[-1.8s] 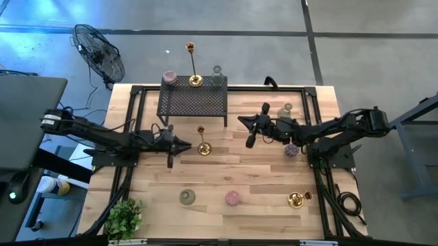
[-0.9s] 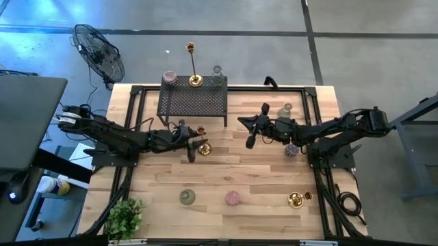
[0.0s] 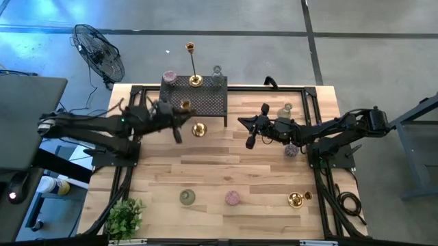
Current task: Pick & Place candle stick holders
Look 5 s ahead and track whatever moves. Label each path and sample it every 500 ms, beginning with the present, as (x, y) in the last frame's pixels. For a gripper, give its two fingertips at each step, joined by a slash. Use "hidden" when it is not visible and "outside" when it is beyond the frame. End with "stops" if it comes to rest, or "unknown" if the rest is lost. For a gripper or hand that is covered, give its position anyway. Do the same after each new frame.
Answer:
gold candlestick holder: (194, 120) (194, 99) (193, 83) stops
robot's left gripper: (195, 110)/(195, 111) (191, 77)/(192, 78) (193, 70)/(194, 71) (195, 69)/(195, 70) (193, 68)/(195, 69) (193, 67)/(195, 69) (191, 68)/(193, 70) (190, 69)/(195, 75) (181, 82)/(183, 87) (187, 126)/(187, 126) (188, 133)/(188, 134)
robot's right gripper: (238, 119)/(238, 119) (238, 119)/(238, 119) (238, 119)/(238, 119) (238, 119)/(238, 119) (238, 119)/(238, 119) (238, 119)/(238, 119) (238, 119)/(238, 119) (238, 119)/(238, 119) (238, 119)/(238, 119) (238, 123)/(238, 123) (268, 130)/(268, 130)

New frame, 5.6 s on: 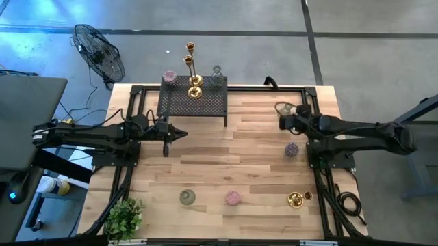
robot's right gripper: (288, 115)/(297, 114) (284, 107)/(297, 106) (281, 106)/(291, 105) (278, 105)/(284, 104) (246, 98)/(252, 95) (216, 88)/(221, 83) (215, 86)/(219, 80) (213, 85)/(218, 79) (212, 85)/(217, 80) (212, 84)/(218, 77) (210, 83)/(218, 74)

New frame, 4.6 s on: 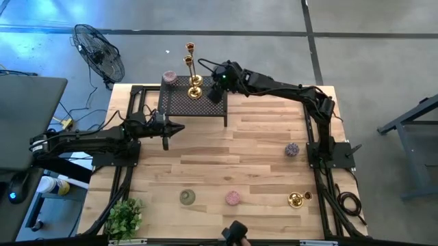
robot's right gripper: (212, 84)/(218, 77) (211, 83)/(218, 74) (221, 86)/(223, 82) (222, 125)/(222, 125) (257, 151)/(257, 151) (285, 159)/(288, 158) (288, 155)/(299, 150) (286, 151)/(298, 144) (290, 150)/(299, 143) (301, 143)/(301, 142) (300, 146)/(300, 146)

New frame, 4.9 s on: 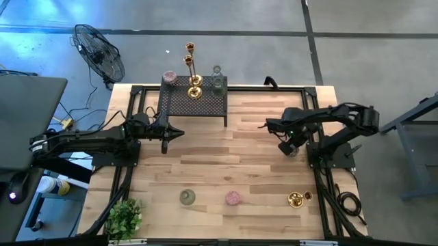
robot's right gripper: (302, 145)/(302, 145) (288, 149)/(288, 149) (281, 156)/(285, 154) (277, 158)/(289, 149) (278, 161)/(290, 152) (278, 161)/(287, 154) (253, 154)/(261, 146) (216, 159)/(220, 148) (211, 157)/(214, 146) (208, 158)/(211, 145) (206, 159)/(208, 144)

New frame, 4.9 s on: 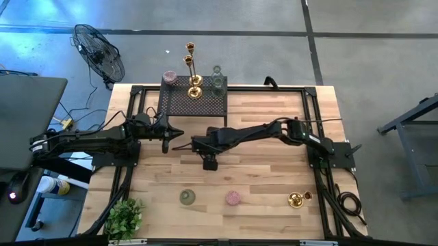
purple patterned candle tin: hidden (208, 151) (208, 151) (208, 151) (208, 151) (208, 152) (207, 154) (206, 156) (206, 156) (207, 157) (197, 151)
robot's left gripper: (184, 132)/(184, 133) (183, 134)/(183, 134) (183, 136)/(183, 137) (190, 146)/(190, 147) (201, 148)/(201, 158) (205, 146)/(207, 161) (208, 145)/(210, 160) (209, 147)/(211, 162) (209, 149)/(210, 162) (209, 150)/(211, 161) (201, 145)/(203, 157)
robot's right gripper: (206, 159)/(208, 145) (220, 161)/(220, 149) (228, 154)/(229, 151) (246, 126)/(246, 126) stops

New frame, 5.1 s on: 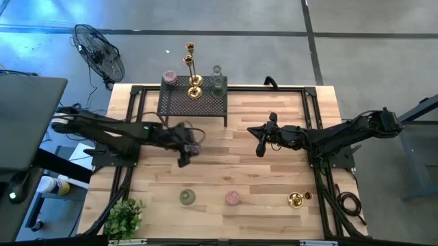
purple patterned candle tin: (194, 148) (170, 111) (169, 96) (170, 91) stops
robot's left gripper: (196, 141)/(198, 154) (168, 105)/(176, 116) (166, 90)/(174, 98) (166, 86)/(175, 94) (169, 87)/(177, 94) (166, 86)/(176, 94) (165, 84)/(176, 93) (163, 83)/(172, 93) (167, 98)/(167, 98) stops

